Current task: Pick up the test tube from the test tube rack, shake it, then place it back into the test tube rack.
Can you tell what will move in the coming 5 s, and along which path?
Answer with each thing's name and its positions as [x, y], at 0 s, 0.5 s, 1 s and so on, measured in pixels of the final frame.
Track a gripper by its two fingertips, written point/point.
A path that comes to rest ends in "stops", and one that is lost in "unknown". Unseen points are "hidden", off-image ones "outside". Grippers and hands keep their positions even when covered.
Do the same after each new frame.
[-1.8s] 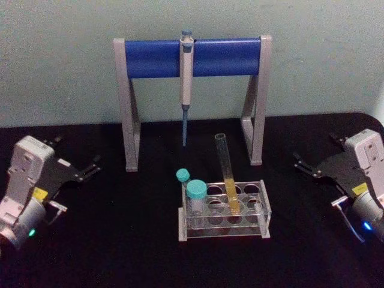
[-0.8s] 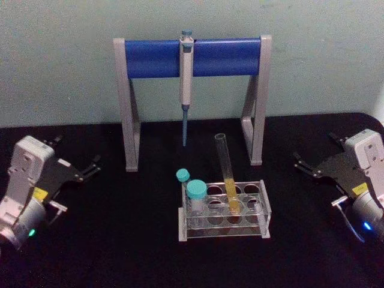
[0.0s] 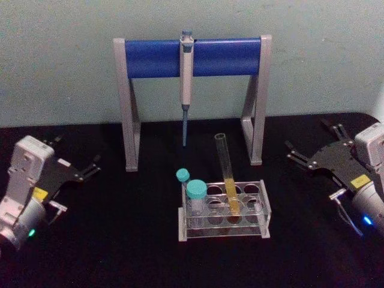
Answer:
robot's right gripper: [289, 142]/[324, 121] [254, 141]/[286, 115] [228, 148]/[256, 122] [214, 158]/[240, 133] [211, 165]/[236, 141] [212, 166]/[236, 142] [212, 166]/[236, 142] [215, 161]/[232, 145] [222, 156]/[228, 151] stops

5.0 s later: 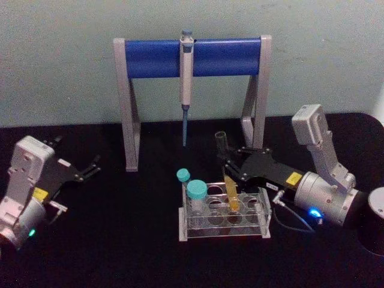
glass test tube with yellow liquid: [228, 172] [234, 148] [248, 131] [249, 128] [249, 142] [251, 153] [262, 137] [260, 133] [235, 145] [256, 144] [268, 140]
robot's right gripper: [221, 154]/[227, 148] [230, 130]/[236, 124] [250, 112]/[257, 107] [251, 112]/[258, 106] [236, 123]/[242, 117] [255, 141]/[260, 133] [274, 120]/[281, 113] [255, 110]/[261, 104] [237, 125]/[242, 118] [265, 136]/[269, 128] [268, 118]/[275, 111]

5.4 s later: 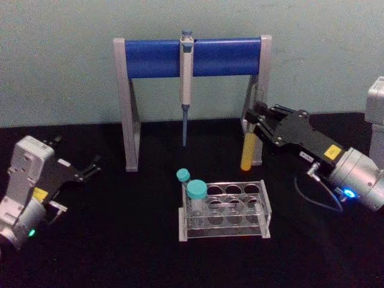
glass test tube with yellow liquid: [252, 128] [243, 143] [255, 142] [272, 128] [252, 127] [245, 137] [244, 144] [240, 150] [238, 155] [236, 159] [234, 164]
robot's right gripper: [251, 110]/[258, 104] [236, 122]/[241, 115] [265, 131]/[269, 124] [273, 110]/[280, 103] [247, 108]/[254, 102] [245, 123]/[250, 116] [244, 126]/[249, 119] [237, 134]/[243, 127] [235, 139]/[240, 132] [233, 143]/[238, 137] [230, 148]/[235, 141]

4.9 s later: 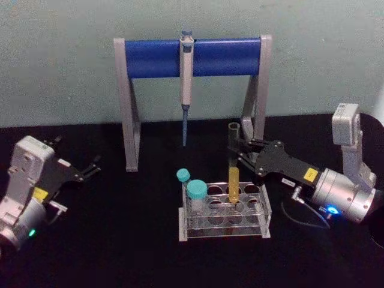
glass test tube with yellow liquid: [234, 163] [232, 168] [230, 173] [229, 174] stops
robot's right gripper: [231, 147]/[236, 140] [228, 151]/[232, 145] [226, 156]/[231, 150] [226, 158]/[231, 152] [227, 158]/[231, 152] [224, 160]/[232, 149] [219, 166]/[236, 144] [218, 168]/[238, 141] [243, 133]/[272, 111] [277, 148]/[310, 135] [280, 155]/[313, 144]

